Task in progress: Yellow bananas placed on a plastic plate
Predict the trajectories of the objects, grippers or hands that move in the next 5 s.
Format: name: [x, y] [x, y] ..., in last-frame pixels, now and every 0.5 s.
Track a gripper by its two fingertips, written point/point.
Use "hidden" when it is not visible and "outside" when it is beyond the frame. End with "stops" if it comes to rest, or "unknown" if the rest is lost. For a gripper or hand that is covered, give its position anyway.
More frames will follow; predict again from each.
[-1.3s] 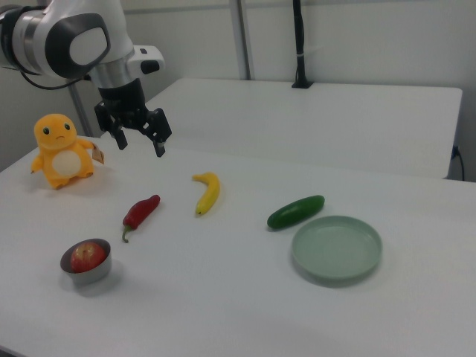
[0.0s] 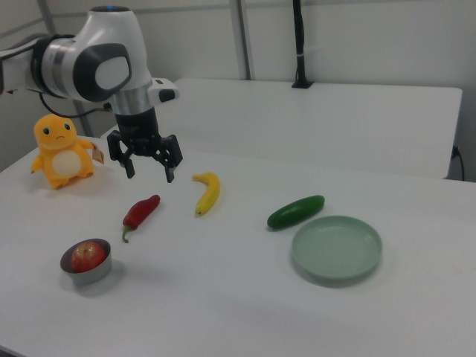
yellow banana: [210, 192] [210, 192] [210, 192] [210, 192] [210, 192] [216, 183] [224, 173] [231, 162] [272, 183] [321, 210] [332, 224]
gripper: [170, 180]/[133, 177] [196, 166]/[162, 164] [211, 165]/[182, 163] [219, 184]/[192, 181] [223, 195]/[197, 193] [217, 197]/[208, 196] [218, 190]/[209, 189] [233, 167]/[224, 166] [285, 178]/[276, 176] [329, 217]/[319, 213] [338, 249]/[328, 245]

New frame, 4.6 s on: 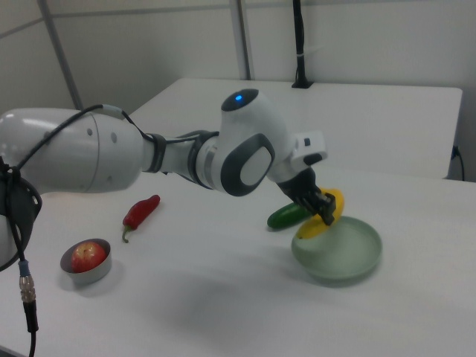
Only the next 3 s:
yellow banana: [326, 213] [332, 225] [338, 237] [343, 245] stops
gripper: [331, 222]/[321, 218] [339, 250]/[329, 246] [350, 254]/[328, 245] [340, 219]/[310, 207] [260, 172]/[233, 155] [168, 150]/[144, 134] [152, 150]/[122, 138]

